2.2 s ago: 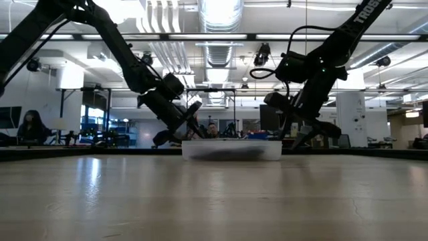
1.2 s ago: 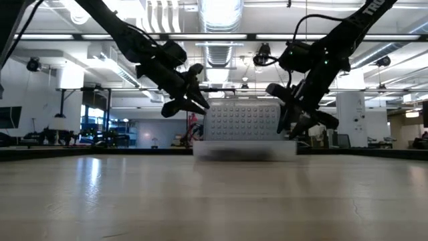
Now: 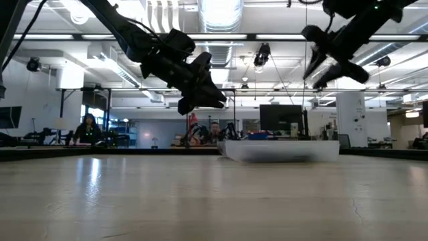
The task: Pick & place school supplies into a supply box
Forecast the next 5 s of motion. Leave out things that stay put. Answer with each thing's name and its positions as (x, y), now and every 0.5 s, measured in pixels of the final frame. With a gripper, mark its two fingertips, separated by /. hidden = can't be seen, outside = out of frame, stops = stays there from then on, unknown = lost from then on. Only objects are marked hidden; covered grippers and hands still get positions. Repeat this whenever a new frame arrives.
translucent plastic supply box with hinged lid: (278, 151) (279, 151) (280, 151) (293, 148) (286, 141) (283, 130) (286, 128) (288, 127) (291, 132) (297, 146) (300, 151)
robot's left gripper: (222, 105)/(225, 100) (204, 144)/(208, 139) (212, 154)/(216, 151) (230, 140)/(234, 137) (235, 128)/(238, 125) (237, 116)/(239, 111) (235, 110)/(236, 105) (228, 123)/(230, 117) stops
robot's right gripper: (301, 79)/(310, 86) (320, 105)/(331, 110) (313, 127)/(324, 131) (324, 142)/(336, 145) (315, 149)/(325, 153) (309, 149)/(318, 152) (305, 131)/(315, 135) (304, 130)/(315, 134) (300, 128)/(317, 135) (304, 130)/(325, 137) (322, 135)/(343, 139)

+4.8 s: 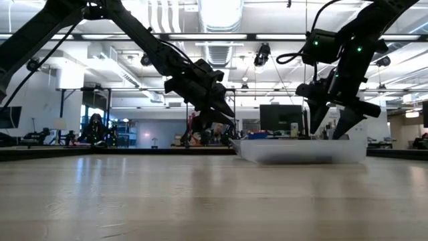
translucent plastic supply box with hinged lid: (300, 151) (300, 151) (300, 151) hidden hidden (297, 150) (296, 145) (294, 136) (286, 136) (275, 145) (276, 145)
robot's left gripper: (231, 122)/(233, 117) (226, 123)/(229, 119) (238, 140)/(241, 136) (243, 151)/(246, 147) (247, 144)/(251, 140) (243, 148)/(247, 144) (249, 136)/(252, 132) (265, 112)/(267, 106) (276, 106)/(278, 99) (276, 115)/(278, 108) (277, 111)/(279, 104)
robot's right gripper: (312, 134)/(333, 139) (322, 129)/(341, 134) (335, 126)/(351, 133) (356, 138)/(374, 145) (342, 165)/(361, 168) (329, 158)/(347, 162) (328, 158)/(346, 161) (325, 157)/(343, 161) (309, 152)/(326, 155) (309, 142)/(324, 146) (308, 106)/(324, 113)

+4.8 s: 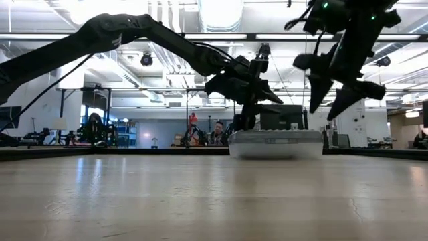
robot's left gripper: (277, 111)/(279, 104) (276, 112)/(278, 105) (266, 113)/(269, 106) (257, 127)/(260, 120) (252, 66)/(253, 60) (216, 17)/(215, 9) outside (103, 14)/(97, 5) (114, 38)/(109, 30) (88, 25)/(79, 14) (86, 29)/(77, 18)
robot's right gripper: (312, 117)/(328, 122) (297, 118)/(312, 123) (289, 133)/(304, 138) (288, 113)/(301, 119) (283, 97)/(295, 105) (287, 30)/(292, 45) (327, 11)/(321, 34) (341, 4)/(326, 24) (340, 7)/(325, 28) outside/(340, 8) outside

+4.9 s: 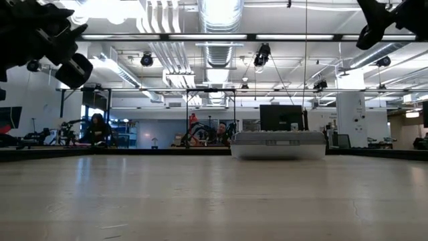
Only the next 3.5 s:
robot's left gripper: (86, 28)/(77, 17) (86, 35)/(78, 24) (88, 48)/(80, 37) (88, 47)/(80, 36) (90, 68)/(84, 58) (89, 90)/(84, 80) (87, 106)/(82, 97) (85, 112)/(81, 103)
robot's right gripper: outside (345, 44)/(334, 60) (345, 51)/(334, 66) stops

